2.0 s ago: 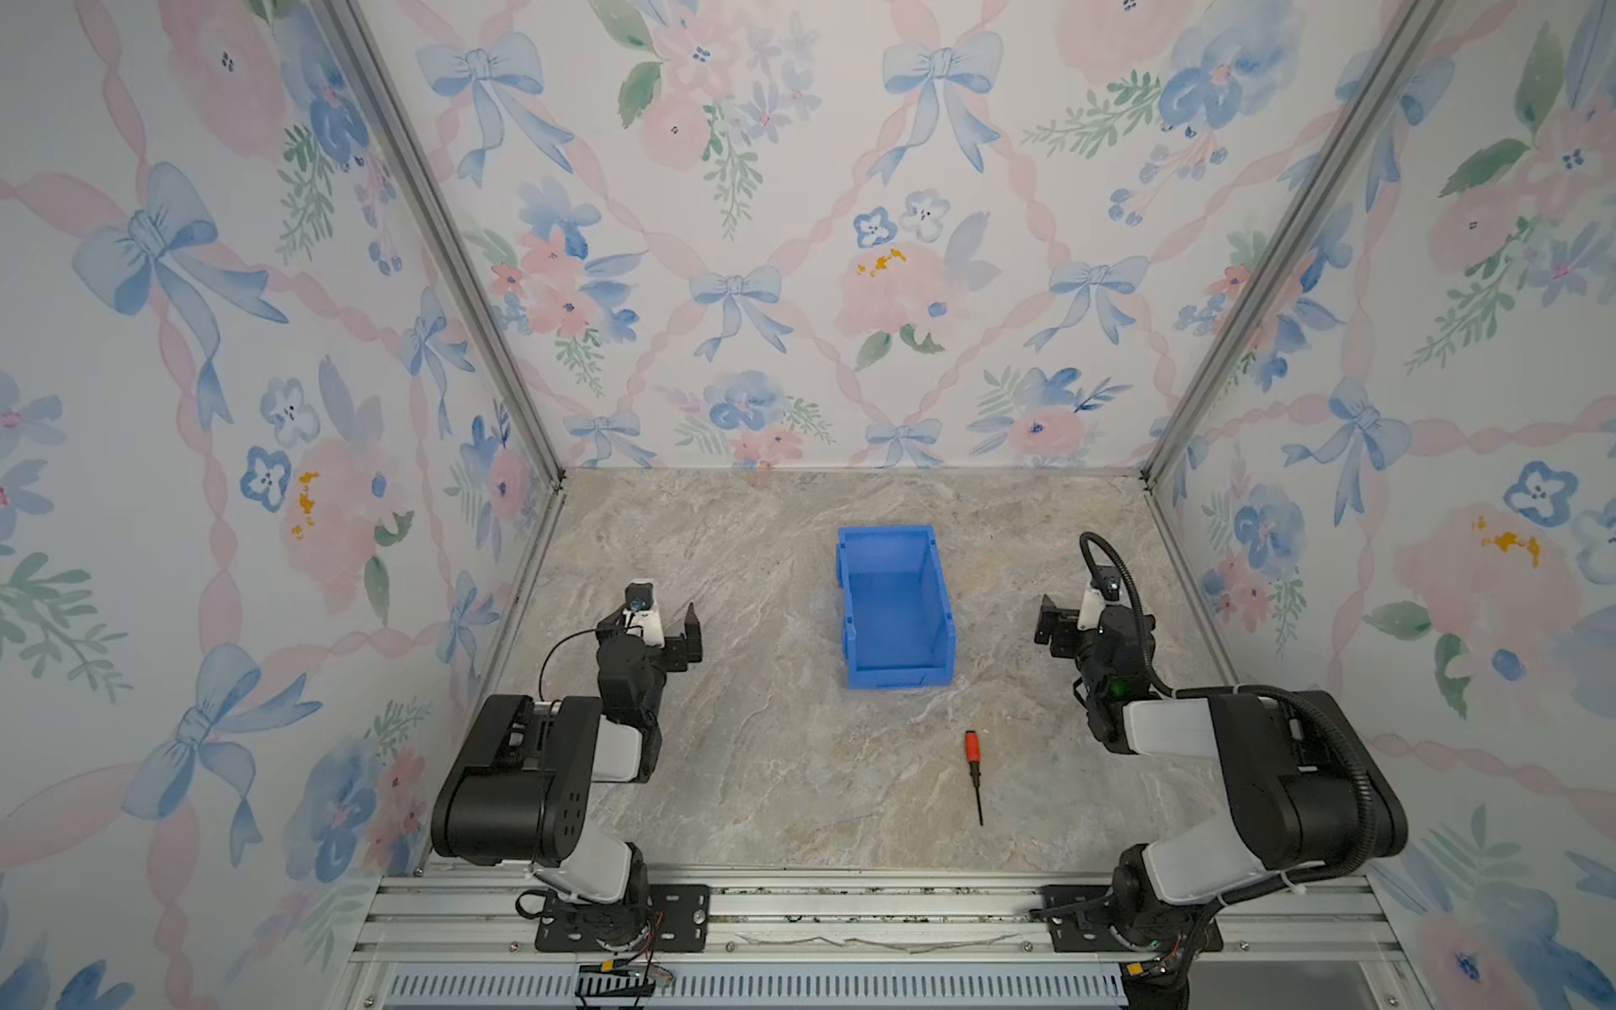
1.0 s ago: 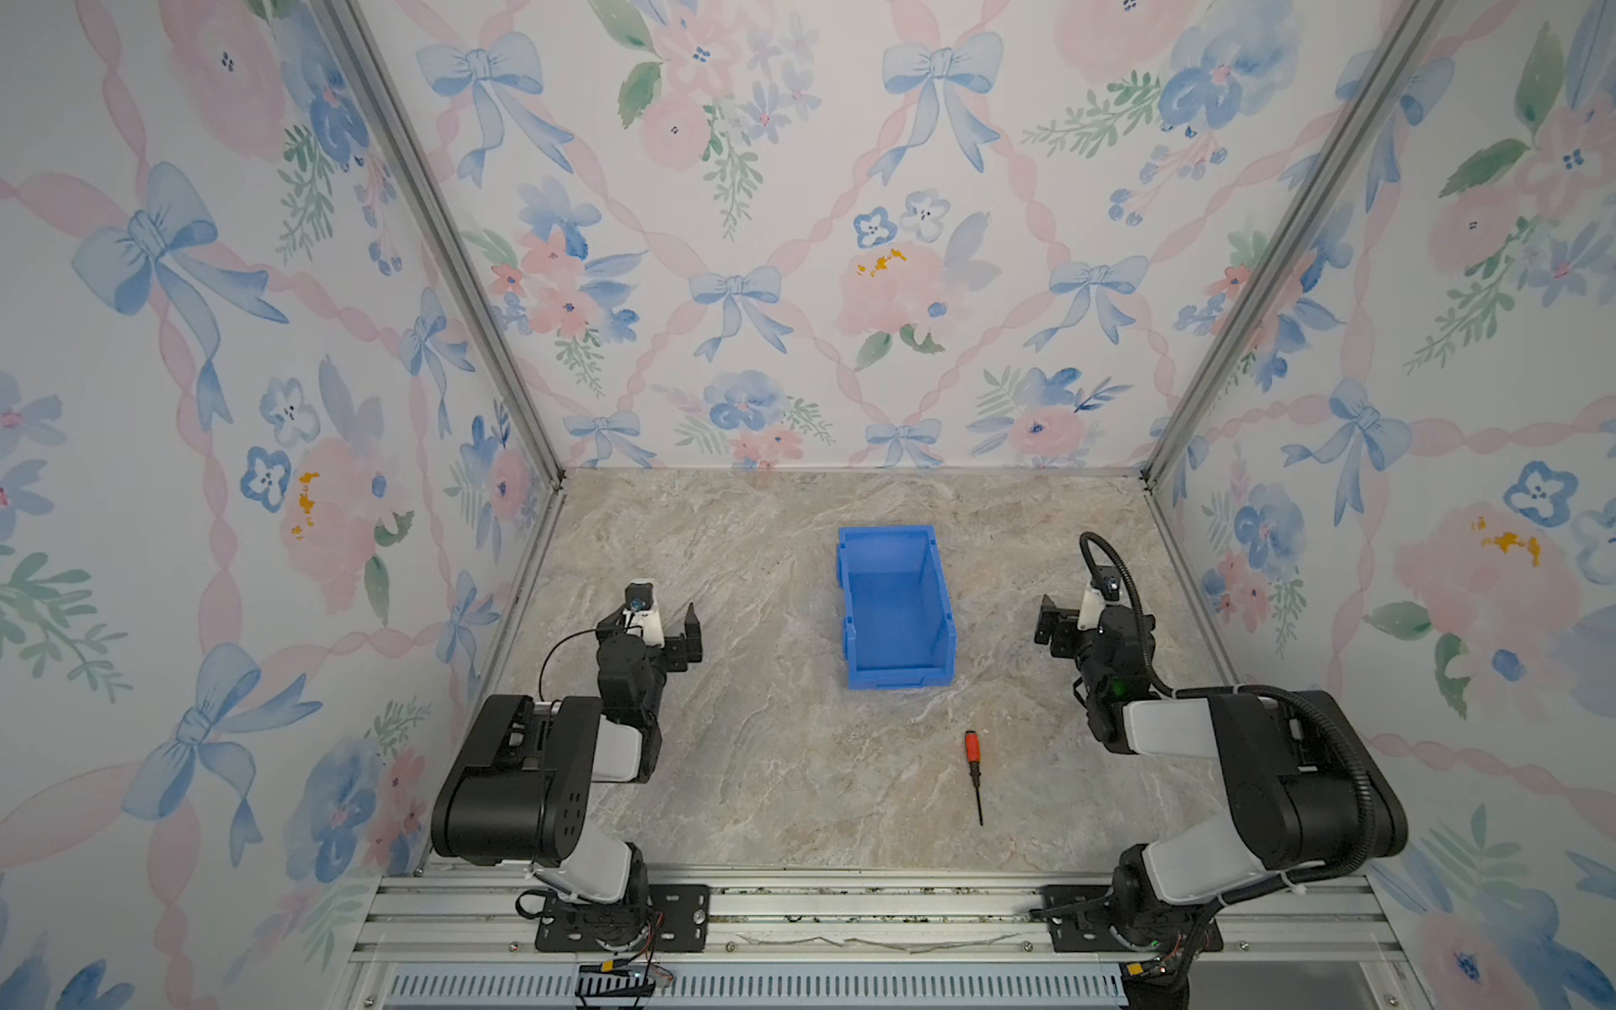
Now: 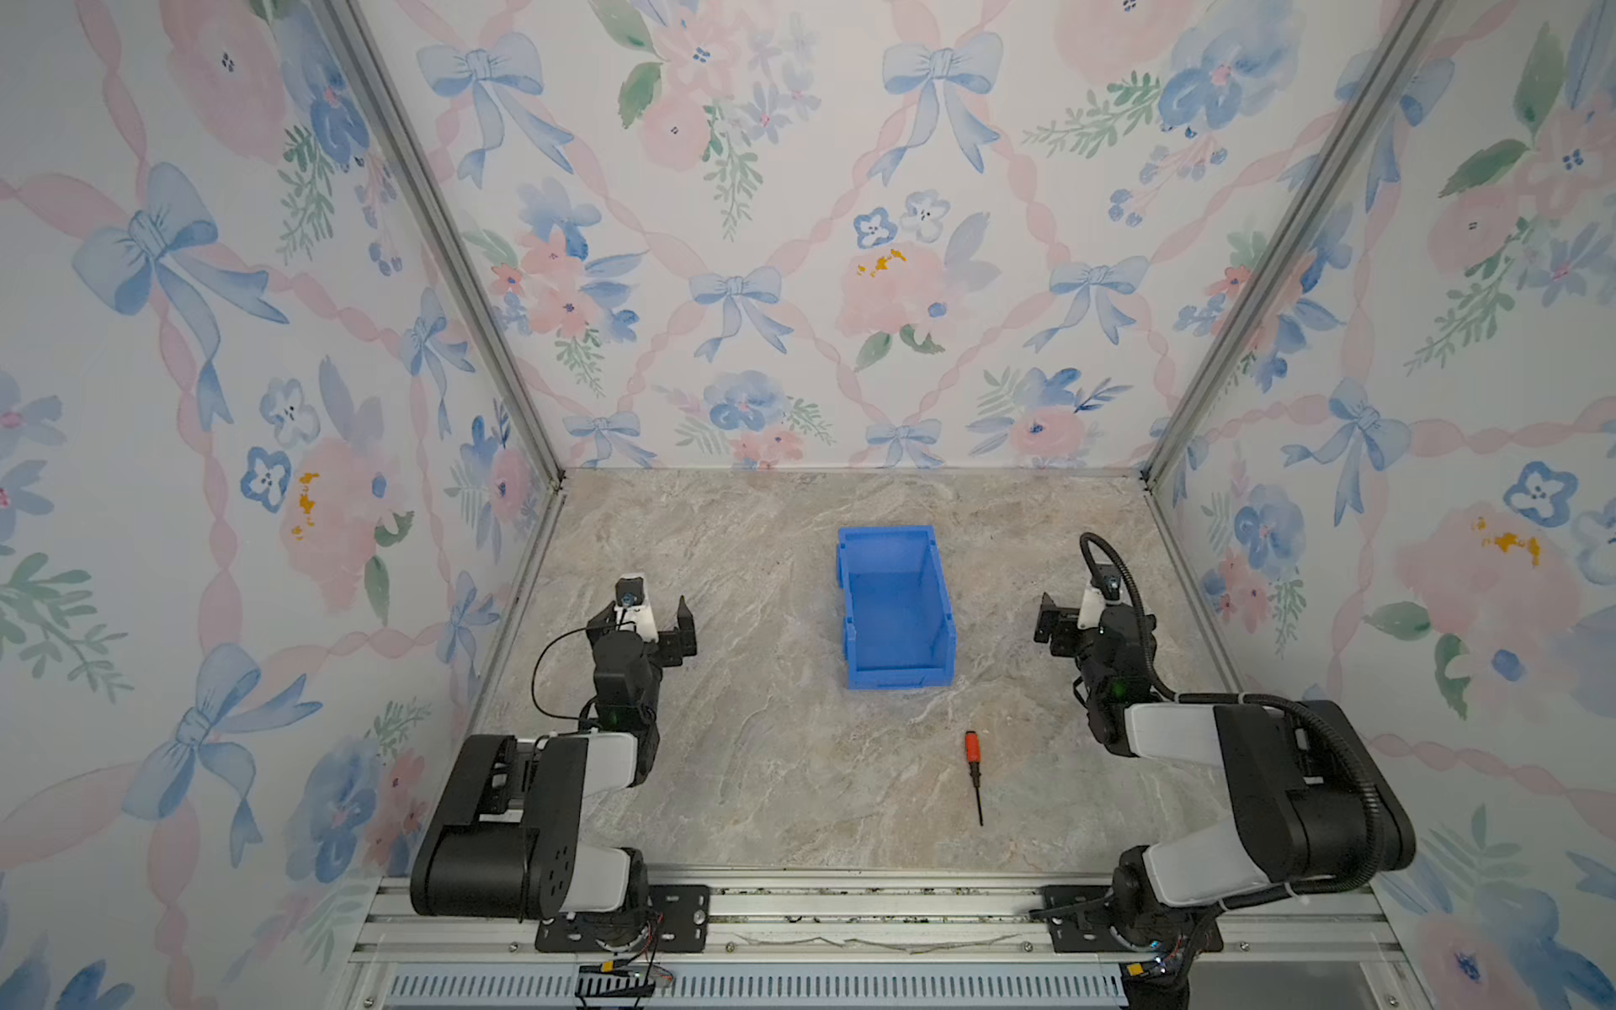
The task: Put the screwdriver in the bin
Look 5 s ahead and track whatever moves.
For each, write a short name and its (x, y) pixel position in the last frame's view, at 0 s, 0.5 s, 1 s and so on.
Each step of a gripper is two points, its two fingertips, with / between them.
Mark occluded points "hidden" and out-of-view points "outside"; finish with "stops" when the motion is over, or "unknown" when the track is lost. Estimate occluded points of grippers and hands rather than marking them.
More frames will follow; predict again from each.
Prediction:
left gripper: (614, 601)/(682, 596) (625, 599)/(695, 594) (655, 613)/(717, 612) (710, 628)/(746, 630) (732, 647)/(761, 652) (737, 655)/(765, 661) stops
right gripper: (1045, 593)/(1111, 596) (1065, 593)/(1131, 598) (1087, 618)/(1146, 619) (1056, 648)/(1094, 650) (1018, 709)/(1044, 711) (972, 740)/(1001, 743) (951, 751)/(990, 751) (951, 755)/(988, 755) (958, 755)/(981, 755) stops

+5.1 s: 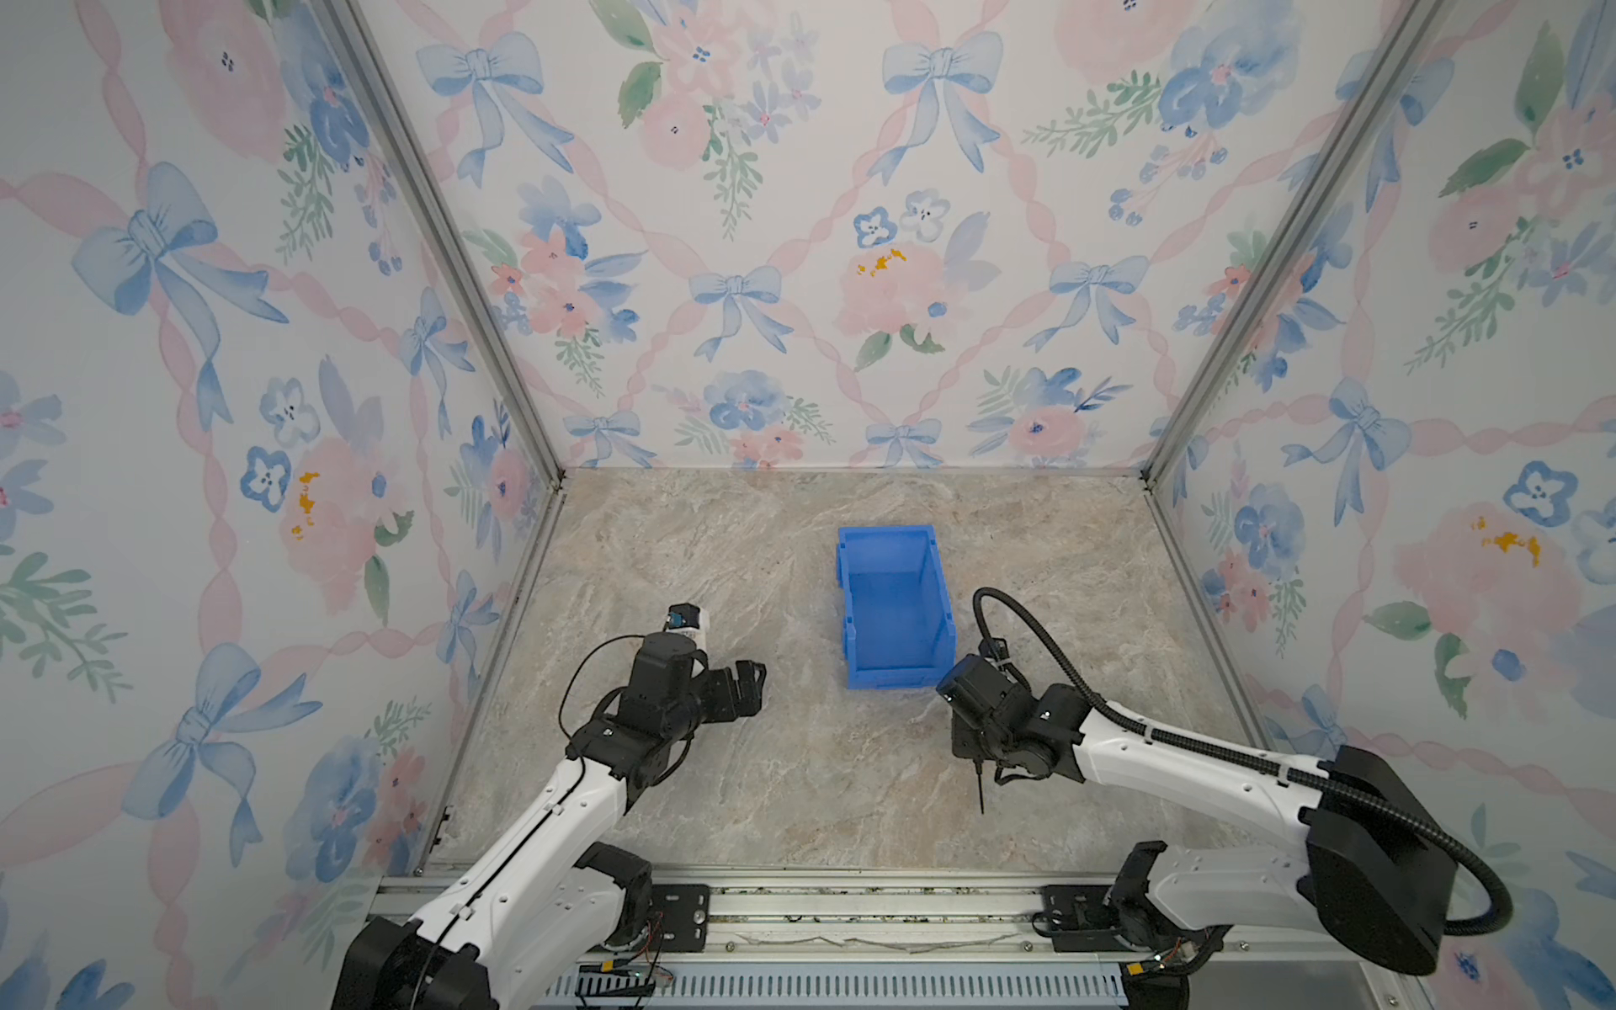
orange-handled screwdriver: (977, 755) (949, 692) (912, 633) (889, 612) (882, 618) stops
left gripper: (737, 659)/(765, 664) (741, 659)/(769, 664) (743, 658)/(772, 663) (744, 656)/(775, 659) (742, 653)/(775, 656) (742, 646)/(775, 649) (742, 646)/(774, 647) (740, 644)/(773, 644) (731, 646)/(755, 648) (712, 646)/(734, 650) (667, 646)/(709, 645)
right gripper: (965, 742)/(985, 742) (936, 678)/(956, 678) (899, 618)/(919, 618) (877, 597)/(897, 597) (871, 603)/(891, 603) (871, 610)/(891, 610) (870, 609)/(894, 609) (866, 604)/(898, 604) (903, 588)/(929, 588) (989, 612)/(1010, 609) (1069, 628)/(1096, 629)

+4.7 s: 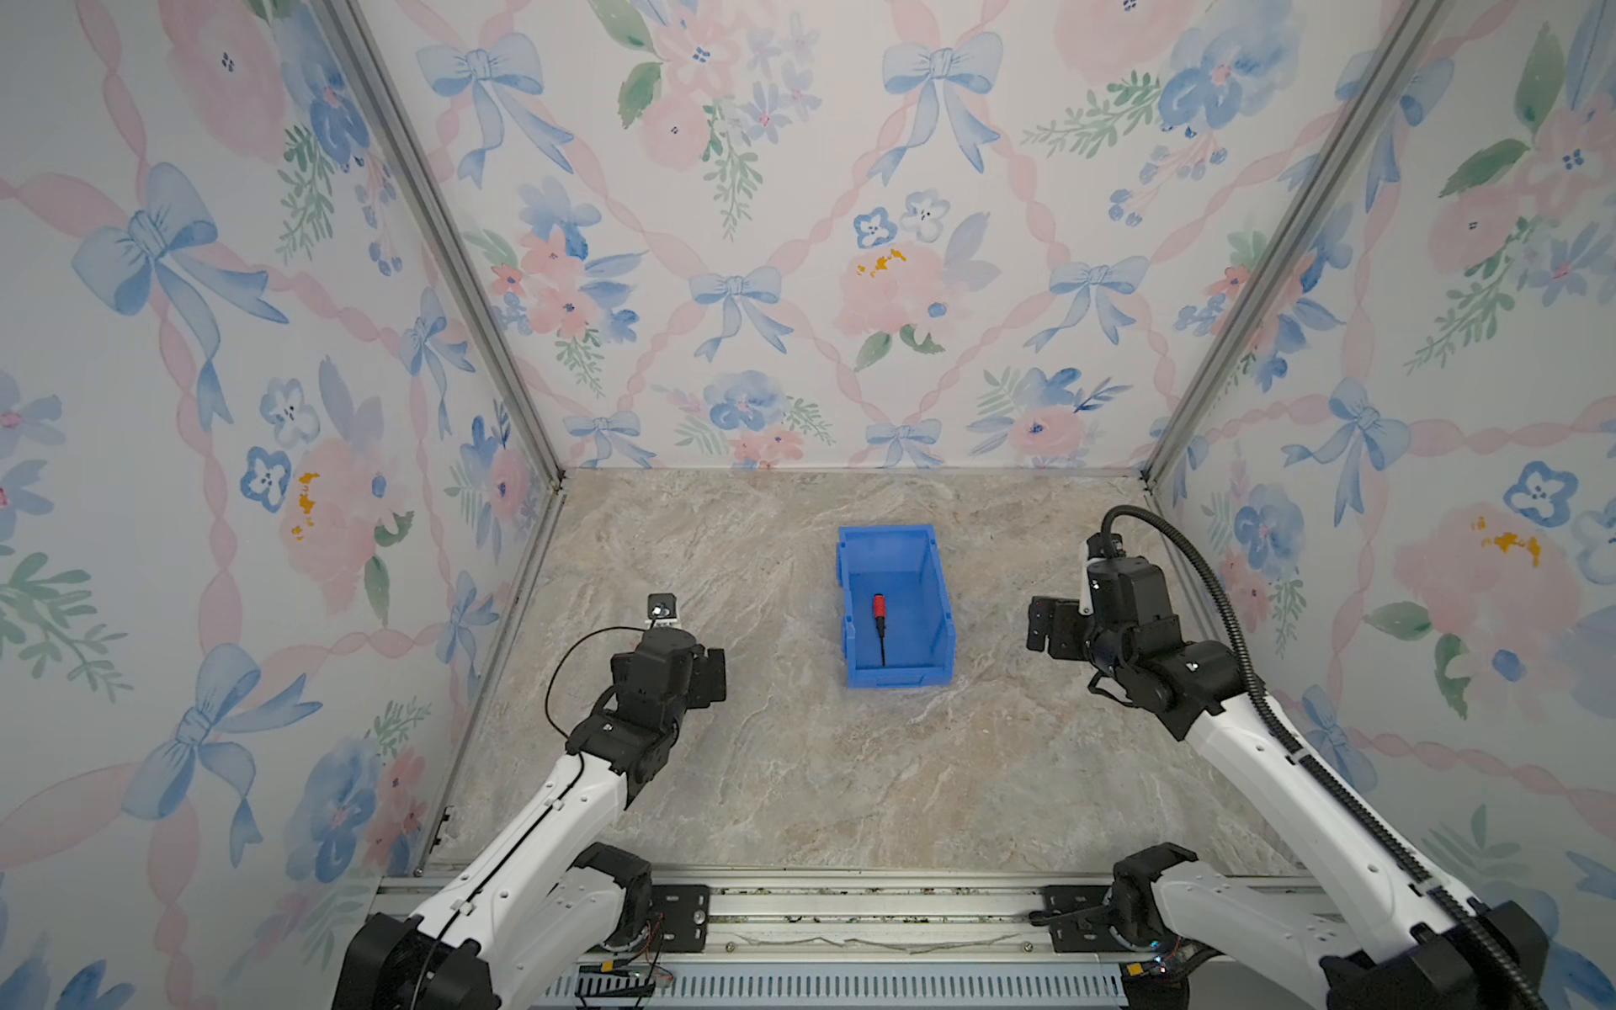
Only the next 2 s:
left gripper: (702, 646)/(725, 651) (644, 646)/(699, 641) (640, 632)/(698, 627) (635, 618)/(696, 613) (631, 603)/(694, 598)
right gripper: (1028, 626)/(1048, 621) (1096, 629)/(1129, 634) (1087, 625)/(1129, 630) (1079, 622)/(1129, 625) (1071, 619)/(1129, 621)

